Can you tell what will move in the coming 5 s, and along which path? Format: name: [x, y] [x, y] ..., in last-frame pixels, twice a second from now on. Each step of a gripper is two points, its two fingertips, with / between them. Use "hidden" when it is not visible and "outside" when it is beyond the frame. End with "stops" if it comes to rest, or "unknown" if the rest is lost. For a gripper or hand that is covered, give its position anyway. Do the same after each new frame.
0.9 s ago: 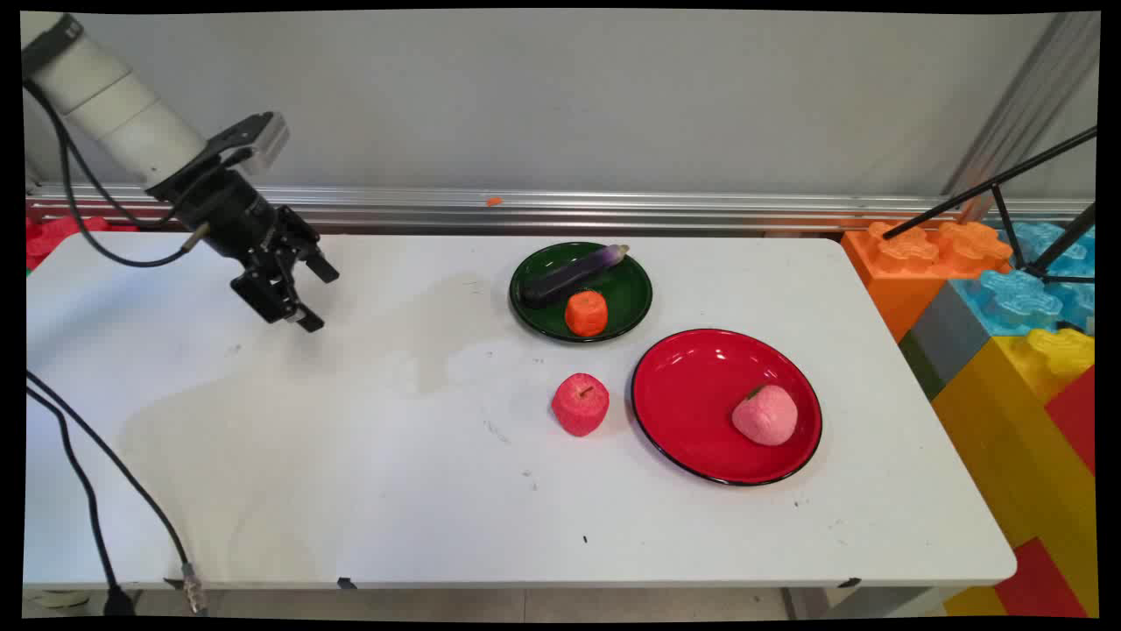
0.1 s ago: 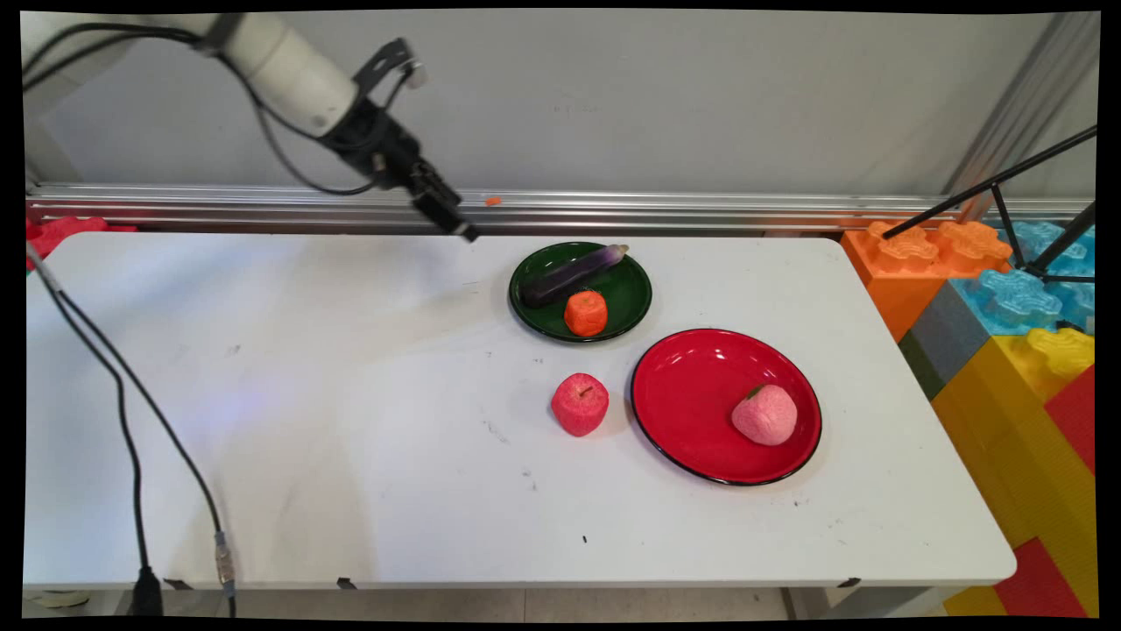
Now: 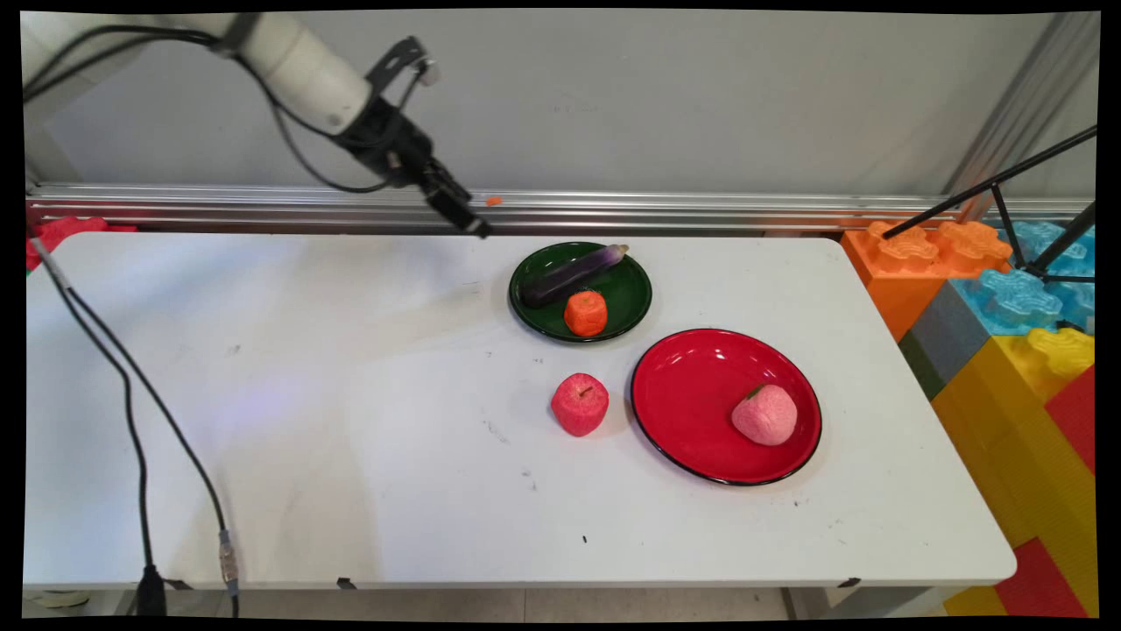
purple eggplant: [571, 275] [571, 275] [571, 275] [571, 275] [571, 275] [571, 275] [572, 273] [581, 255] [590, 238] [618, 229] [647, 266]
black robot gripper: [485, 233]/[469, 224] [543, 240]/[525, 229] [581, 258]/[564, 245] [593, 271]/[573, 256] [601, 281]/[580, 265] [602, 285]/[581, 267] [600, 281]/[588, 265] [606, 262]/[595, 245] [613, 242]/[602, 225] [644, 233]/[633, 215] [675, 270]/[665, 249]

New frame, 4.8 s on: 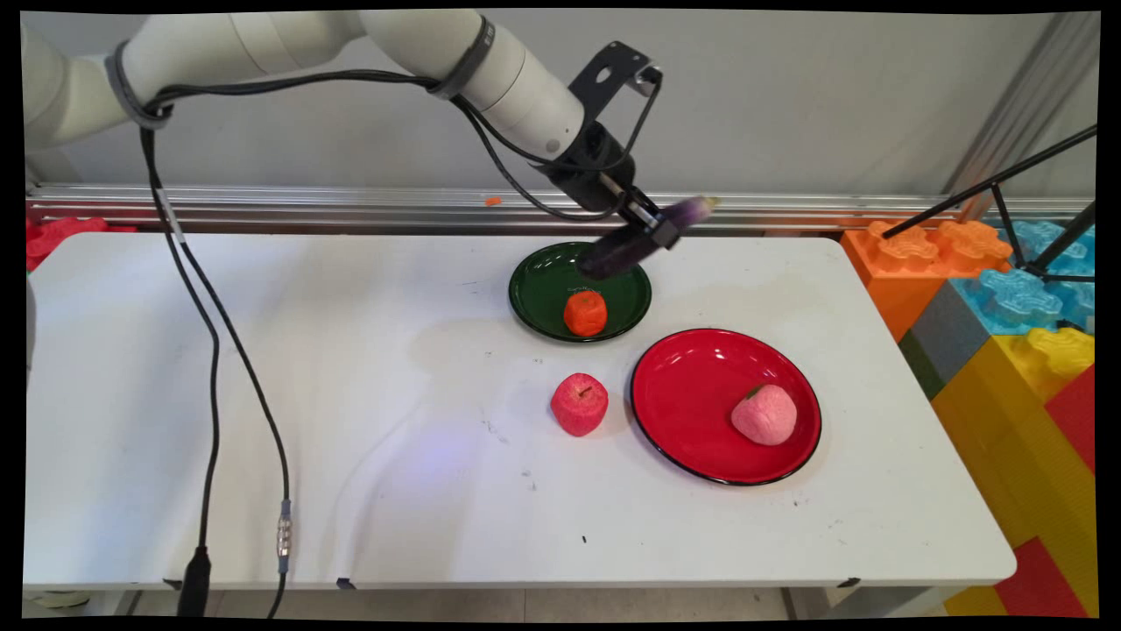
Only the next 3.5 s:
purple eggplant: [645, 238] [652, 307] [622, 379] [592, 429] [572, 459] [558, 479] [549, 488] [545, 491]
black robot gripper: [671, 242]/[660, 223] [682, 312]/[672, 290] [653, 388]/[644, 363] [620, 441]/[612, 415] [598, 473]/[592, 445] [582, 494]/[576, 465] [571, 504]/[566, 474] [567, 507]/[562, 477]

